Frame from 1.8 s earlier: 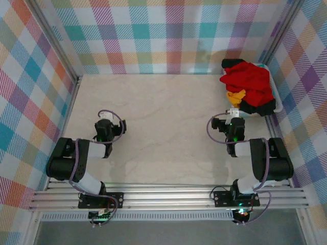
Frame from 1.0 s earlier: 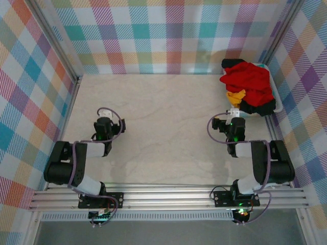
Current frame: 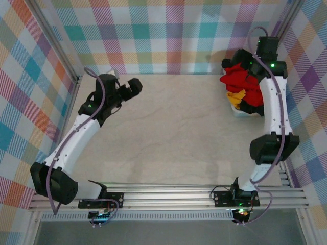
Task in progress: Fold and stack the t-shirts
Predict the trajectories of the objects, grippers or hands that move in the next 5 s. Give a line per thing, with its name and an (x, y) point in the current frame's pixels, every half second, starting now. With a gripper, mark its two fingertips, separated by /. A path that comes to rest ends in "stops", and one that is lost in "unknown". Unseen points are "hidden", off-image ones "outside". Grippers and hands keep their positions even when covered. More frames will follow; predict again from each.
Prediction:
red t-shirt: (249, 83) (249, 83) (249, 83) (215, 97) (182, 111) (149, 126) (159, 129) (160, 134) (158, 136) stops
robot's left gripper: (122, 92)/(137, 84) (127, 99)/(141, 91) (125, 101)/(139, 93) (123, 102)/(138, 94) (113, 105)/(128, 95) (107, 112)/(122, 100) (143, 117)/(159, 112) (141, 117)/(155, 115) (115, 123)/(131, 118) (143, 118)/(161, 124) (158, 119)/(161, 121)
robot's right gripper: (238, 59)/(255, 69) (241, 79)/(249, 88) (246, 85)/(246, 85) (239, 39)/(239, 39) (180, 37)/(180, 37) (157, 81)/(157, 81) (171, 88)/(171, 88) (154, 97)/(154, 97) (126, 114)/(137, 114) (182, 133)/(193, 139) (179, 140)/(184, 144)

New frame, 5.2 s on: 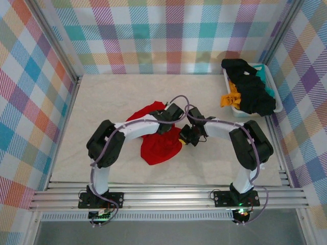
red t-shirt: (156, 134) (158, 113) (157, 110) (165, 122) (173, 134) (172, 134) (169, 131) (169, 118) (165, 116) (167, 137) (166, 136)
robot's left gripper: (158, 117)/(158, 117) (127, 84)/(127, 84) (118, 87)/(118, 87) (109, 101)/(109, 101) (134, 140)/(144, 141) (136, 142)/(136, 142) (128, 119)/(128, 119) (103, 95)/(103, 95) (97, 98)/(97, 98) (113, 104)/(115, 103) (113, 135)/(121, 131)
robot's right gripper: (181, 141)/(181, 141) (193, 106)/(193, 106) (211, 93)/(211, 93) (203, 104)/(203, 104) (202, 123)/(212, 128) (203, 146)/(204, 147) (210, 127)/(210, 127) (217, 100)/(217, 100) (220, 98)/(220, 98) (208, 106)/(208, 106) (204, 118)/(212, 122)

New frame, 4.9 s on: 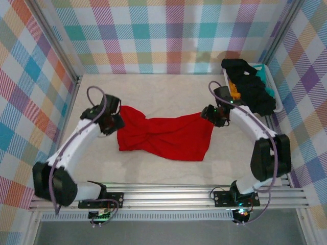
red t-shirt: (166, 136) (166, 136) (166, 136) (158, 138) (157, 139) (153, 127) (147, 107) (140, 88) (146, 96) (143, 84) (141, 93)
robot's left gripper: (111, 128)/(119, 124) (124, 143)/(130, 139) (124, 134)/(124, 134) (102, 111)/(102, 110) (106, 123)/(106, 123) (107, 125)/(107, 125) (100, 95)/(100, 95) (64, 53)/(64, 53) (71, 46)/(71, 45) (81, 41)/(81, 41) (87, 100)/(87, 100)
robot's right gripper: (204, 117)/(212, 122) (204, 125)/(213, 130) (208, 123)/(217, 129) (205, 111)/(211, 118) (180, 104)/(187, 112) (181, 110)/(184, 113) (187, 85)/(187, 85) (219, 44)/(219, 44) (207, 48)/(207, 48) (205, 32)/(205, 32) (202, 89)/(202, 89)

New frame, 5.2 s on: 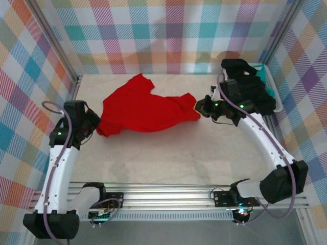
red t-shirt: (143, 109) (143, 114) (143, 118) stops
robot's left gripper: (95, 119)/(95, 119) (100, 114)/(100, 114) stops
robot's right gripper: (195, 108)/(195, 108) (186, 102)/(187, 103) (188, 115)/(195, 121) (187, 119)/(195, 124) (186, 119)/(193, 123) (188, 122)/(192, 124) (189, 124)/(194, 126) (189, 122)/(195, 124) (190, 120)/(193, 122) (192, 122)/(194, 122) (192, 123)/(195, 124)

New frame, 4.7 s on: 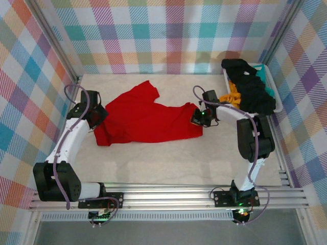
red t-shirt: (143, 118) (143, 118) (143, 118) (142, 117) (147, 92) (152, 94) (153, 96) (149, 70) (153, 96) (153, 101) (153, 102)
robot's left gripper: (100, 117)/(100, 117) (100, 117)/(100, 117) (101, 117)/(101, 117) (101, 117)/(101, 117) (88, 70)/(88, 70) (78, 69)/(78, 69) (88, 43)/(88, 43) (82, 87)/(83, 85) (100, 127)/(105, 120) (116, 143)/(120, 139) (121, 147)/(122, 145)
robot's right gripper: (192, 122)/(193, 122) (192, 125)/(196, 126) (192, 123)/(193, 124) (193, 121)/(193, 121) (200, 65)/(200, 65) (211, 64)/(211, 64) (208, 38)/(208, 38) (223, 77)/(224, 77) (210, 115)/(216, 121) (201, 116)/(208, 122) (205, 117)/(210, 123)

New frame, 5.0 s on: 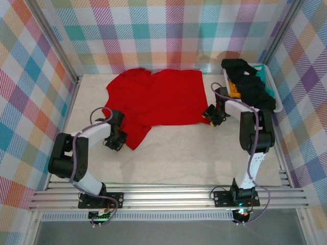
red t-shirt: (153, 102) (153, 102) (153, 102) (153, 102) (153, 102) (153, 103) (166, 116) (165, 117) (163, 117) (156, 114) (155, 113)
robot's left gripper: (121, 147)/(123, 145) (122, 142)/(122, 142) (107, 139)/(112, 133) (110, 134)/(115, 128) (120, 131)/(120, 131) (113, 125)/(113, 125) (120, 142)/(120, 141) (122, 104)/(126, 100) (124, 106)/(128, 103) (108, 103)/(116, 98) (114, 152)/(116, 150)
robot's right gripper: (205, 117)/(210, 122) (206, 122)/(208, 124) (217, 122)/(217, 122) (205, 119)/(211, 125) (203, 121)/(207, 126) (210, 120)/(210, 120) (221, 145)/(221, 145) (204, 113)/(210, 117) (193, 111)/(198, 115) (184, 106)/(190, 111) (170, 122)/(176, 124)

